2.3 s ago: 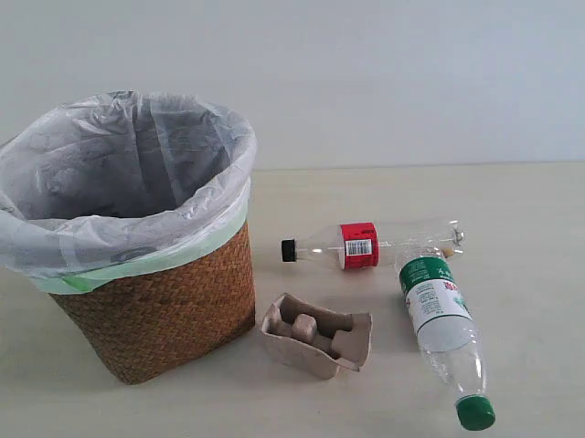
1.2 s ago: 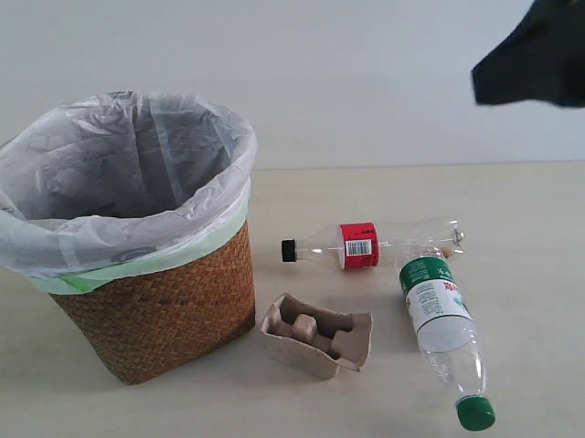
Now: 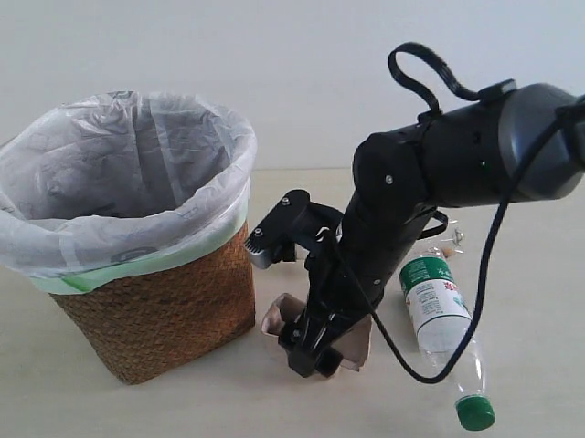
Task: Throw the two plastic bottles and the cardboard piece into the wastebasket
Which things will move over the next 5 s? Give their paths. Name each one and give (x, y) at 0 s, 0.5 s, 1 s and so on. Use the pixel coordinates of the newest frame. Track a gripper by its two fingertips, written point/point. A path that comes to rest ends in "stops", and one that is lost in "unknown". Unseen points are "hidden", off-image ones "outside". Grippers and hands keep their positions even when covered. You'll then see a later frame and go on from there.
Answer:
cardboard egg carton piece: (317, 335) (318, 333) (319, 315) (370, 245) (474, 120) (495, 50) (309, 117) (82, 197) hidden hidden hidden
robot's right gripper: (299, 370)/(342, 295) (294, 374)/(334, 305) (311, 354)/(324, 333) (329, 267)/(346, 248) (471, 111)/(497, 88) (483, 39)/(514, 17) (250, 34)/(294, 33) outside/(238, 16) (325, 107)/(389, 88) (433, 290)/(496, 279) (402, 322)/(456, 314)

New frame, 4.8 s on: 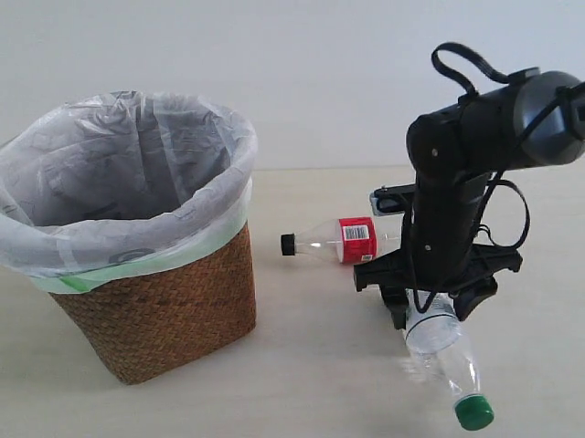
green-capped plastic bottle: (436, 327) (439, 325) (475, 224) (520, 91) (445, 51) (143, 18) hidden hidden hidden hidden hidden
red-labelled plastic bottle: (373, 239) (368, 225) (371, 234) (374, 244) (375, 246) (373, 239) (371, 236) (371, 236) (371, 236) (377, 245) (384, 232)
robot's right gripper: (399, 322)/(455, 315) (405, 326)/(454, 317) (408, 248)/(462, 241) (481, 58)/(549, 43) (429, 77)/(493, 70) outside outside/(247, 35) (344, 197)/(385, 149) (357, 274)/(370, 221) (360, 270)/(367, 225) (366, 247)/(379, 215)

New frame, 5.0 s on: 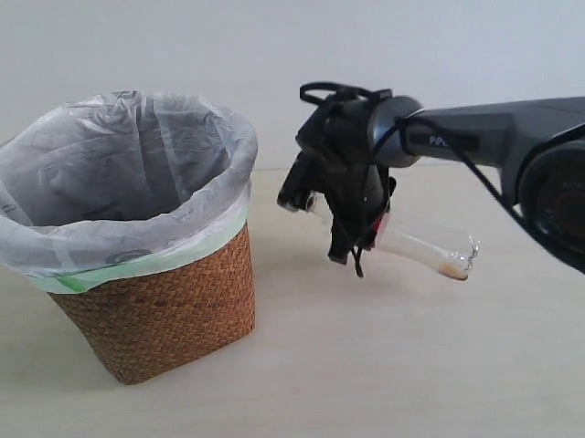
red-labelled plastic bottle: (384, 232) (381, 183) (377, 135) (320, 76) (166, 99) (178, 219) stops
robot's right gripper: (366, 247)/(379, 215) (472, 115)/(510, 83) (487, 98)/(530, 67) outside outside outside outside outside outside stops

